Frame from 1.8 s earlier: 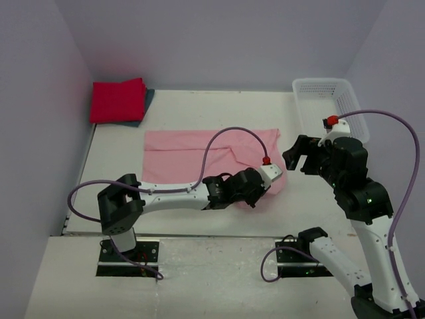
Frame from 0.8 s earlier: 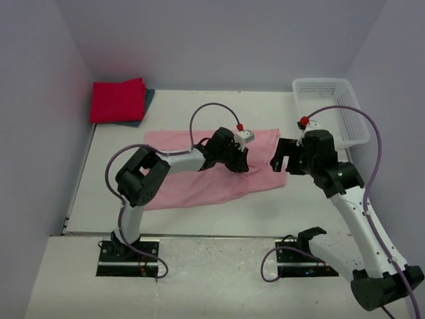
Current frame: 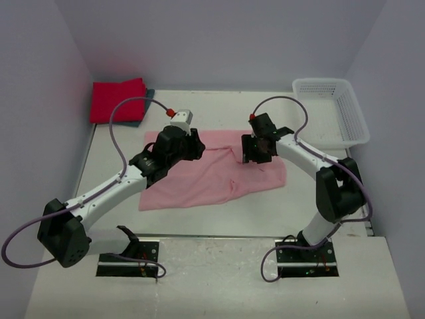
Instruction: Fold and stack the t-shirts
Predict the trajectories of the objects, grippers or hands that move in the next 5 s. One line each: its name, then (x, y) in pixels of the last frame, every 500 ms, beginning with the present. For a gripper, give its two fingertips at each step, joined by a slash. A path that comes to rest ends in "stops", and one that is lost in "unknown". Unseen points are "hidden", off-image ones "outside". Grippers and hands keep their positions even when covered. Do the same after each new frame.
robot's left gripper: (197, 146)/(205, 146) (187, 159)/(195, 159) (186, 158)/(194, 158) (184, 157)/(193, 157) (175, 171)/(181, 170) (158, 197)/(163, 194) (140, 207)/(147, 202) (135, 205)/(141, 201) (140, 207)/(146, 203) (144, 206)/(144, 206) (145, 205)/(145, 205)
robot's right gripper: (244, 162)/(256, 162) (239, 156)/(249, 156) (240, 162)/(248, 162) (244, 164)/(245, 164) (249, 162)/(249, 162) (250, 156)/(250, 156) (248, 161)/(248, 161) (247, 159)/(247, 159) (247, 159)/(247, 159) (247, 159)/(247, 159) (255, 155)/(255, 155)

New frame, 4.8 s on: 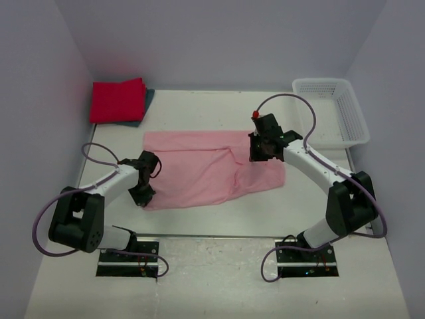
pink t-shirt: (209, 167) (209, 163) (212, 158) (211, 154) (209, 153) stops
robot's left gripper: (145, 206)/(145, 206) (147, 198)/(147, 198) (141, 182)/(141, 182) (138, 168)/(138, 168) (140, 160)/(140, 160) (141, 155)/(141, 155) (140, 155)/(140, 155) (128, 149)/(143, 139) (151, 155)/(163, 148) (153, 152)/(164, 146) (148, 153)/(159, 147)
robot's right gripper: (250, 159)/(250, 159) (264, 154)/(264, 154) (267, 147)/(267, 147) (266, 133)/(266, 133) (266, 124)/(266, 124) (263, 126)/(263, 126) (260, 125)/(260, 125) (258, 123)/(258, 123) (252, 121)/(268, 121) (258, 130)/(258, 130) (253, 151)/(253, 151)

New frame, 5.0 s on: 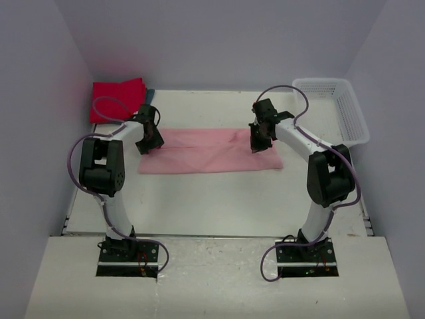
pink t-shirt: (208, 150) (206, 150) (205, 150) (205, 150) (205, 150) (207, 150) (208, 150) (208, 150) (206, 152) (200, 166) (214, 177)
robot's left gripper: (148, 153)/(159, 147) (143, 153)/(155, 146) (156, 131)/(171, 123) (208, 138)/(208, 138) (221, 142)/(221, 142) (218, 150)/(218, 150) (211, 133)/(211, 133) (192, 132)/(192, 132) (181, 147)/(181, 147) (180, 167)/(180, 167) (207, 181)/(207, 181)
robot's right gripper: (253, 151)/(253, 151) (254, 143)/(254, 143) (253, 145)/(253, 145) (259, 145)/(259, 145) (250, 153)/(250, 153) (250, 153)/(250, 153) (251, 138)/(251, 138) (229, 147)/(229, 147) (226, 157)/(226, 157) (229, 162)/(229, 162) (233, 155)/(233, 155)

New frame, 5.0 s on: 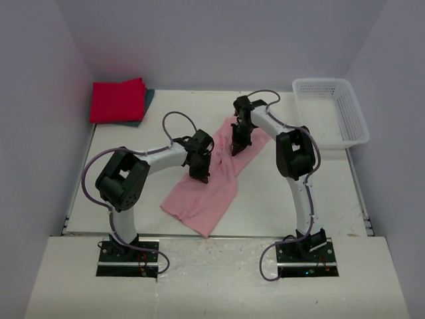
pink t-shirt: (214, 177) (224, 176) (224, 177) (225, 178) (225, 178) (222, 170) (213, 153) stops
robot's left gripper: (208, 182)/(208, 182) (221, 189)/(221, 189) (233, 156)/(233, 156) (226, 122)/(226, 122) (230, 132)/(230, 132) (230, 127)/(230, 127) (208, 114)/(208, 114) (211, 113)/(211, 113) (209, 113)/(209, 113) (206, 117)/(207, 117) (202, 128)/(202, 128)
robot's right gripper: (234, 154)/(234, 154) (235, 140)/(235, 140) (234, 108)/(234, 108) (273, 137)/(273, 137) (265, 162)/(265, 162) (264, 163)/(264, 163) (262, 167)/(262, 167) (258, 176)/(258, 176) (258, 179)/(258, 179) stops

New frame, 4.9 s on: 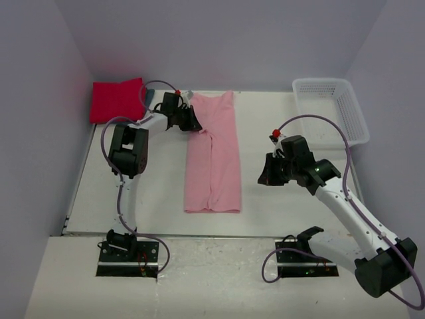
pink t-shirt: (213, 156) (213, 156) (213, 156) (213, 156) (213, 156) (212, 156) (212, 156) (212, 156) (212, 156) (212, 160) (211, 168)
robot's left gripper: (202, 128)/(203, 128) (201, 129)/(203, 128) (196, 102)/(202, 101) (179, 122)/(187, 120) (173, 143)/(181, 141) (172, 188)/(184, 185) (179, 207)/(189, 203) (183, 212)/(190, 209) (188, 213)/(191, 211) (188, 214)/(188, 214) (187, 218)/(187, 218)
robot's right gripper: (258, 181)/(258, 181) (253, 186)/(253, 186) (239, 196)/(250, 197) (233, 204)/(242, 206) (236, 210)/(236, 210) (236, 209)/(236, 209) (237, 211)/(237, 211) (237, 211)/(237, 211) (237, 211)/(237, 211) (238, 213)/(238, 213) (237, 227)/(237, 227)

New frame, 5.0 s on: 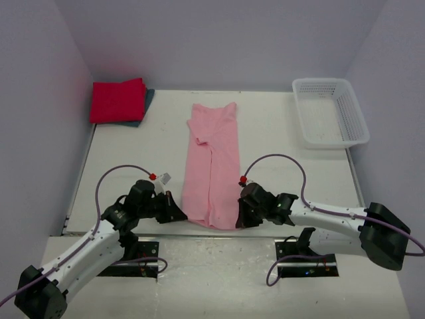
pink t-shirt: (211, 168) (212, 164) (212, 152) (213, 148) (213, 143) stops
robot's left gripper: (187, 217)/(187, 217) (185, 203)/(185, 203) (192, 162)/(192, 162) (192, 151)/(192, 151) (190, 136)/(196, 136) (205, 132)/(205, 132) (208, 156)/(208, 156) (205, 177)/(205, 177) (208, 165)/(208, 165) (198, 161)/(198, 161) (182, 163)/(182, 163)
robot's right gripper: (237, 226)/(237, 226) (232, 210)/(232, 210) (233, 170)/(233, 170) (234, 157)/(234, 157) (226, 135)/(236, 135) (239, 146)/(239, 146) (230, 155)/(230, 155) (224, 133)/(224, 133) (233, 131)/(246, 132) (237, 175)/(246, 178) (233, 178)/(241, 180)

